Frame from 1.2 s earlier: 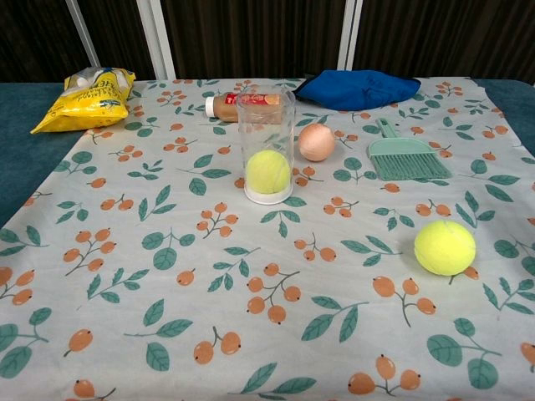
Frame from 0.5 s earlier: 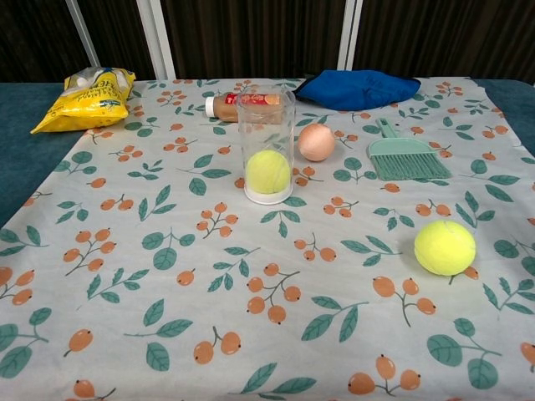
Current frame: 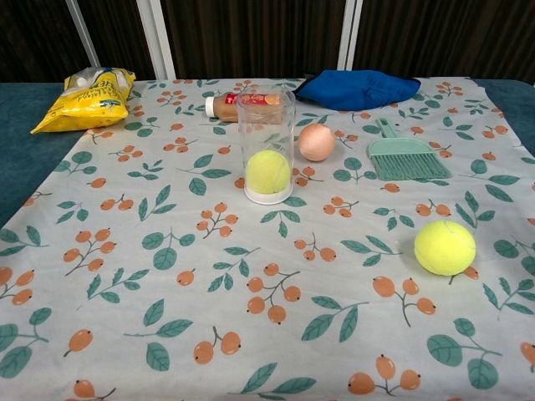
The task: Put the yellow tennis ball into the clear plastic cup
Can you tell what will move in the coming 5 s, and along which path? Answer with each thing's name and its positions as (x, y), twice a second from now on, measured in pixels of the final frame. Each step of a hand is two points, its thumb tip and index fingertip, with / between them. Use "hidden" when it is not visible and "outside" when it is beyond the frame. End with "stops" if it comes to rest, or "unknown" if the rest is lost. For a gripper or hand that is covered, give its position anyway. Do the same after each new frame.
yellow tennis ball: (445, 247) (445, 247) (445, 247) (445, 247) (444, 247) (442, 247) (449, 195) (427, 88) (349, 48) (283, 60) (263, 81)
black and silver robot hand: outside outside (511, 250)/(455, 168) (467, 273)/(416, 200) (448, 277)/(403, 212) (438, 275)/(406, 233) (442, 222)/(414, 187) (417, 116)/(390, 78) (340, 75)/(319, 31) (275, 85)/(258, 41) (256, 95)/(238, 49)

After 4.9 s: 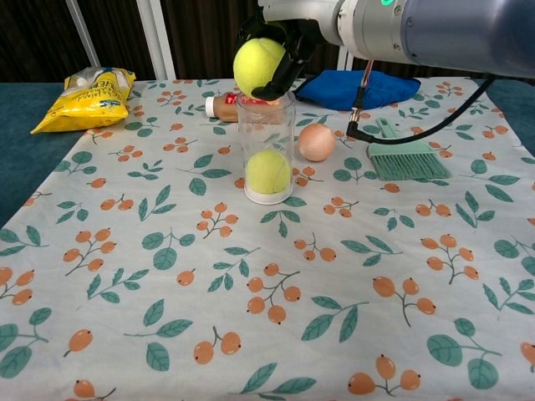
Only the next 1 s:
yellow tennis ball: (262, 68) (268, 133) (268, 134)
black and silver robot hand: (253, 94)/(237, 50) (268, 99)/(244, 45) (392, 51)/(375, 8)

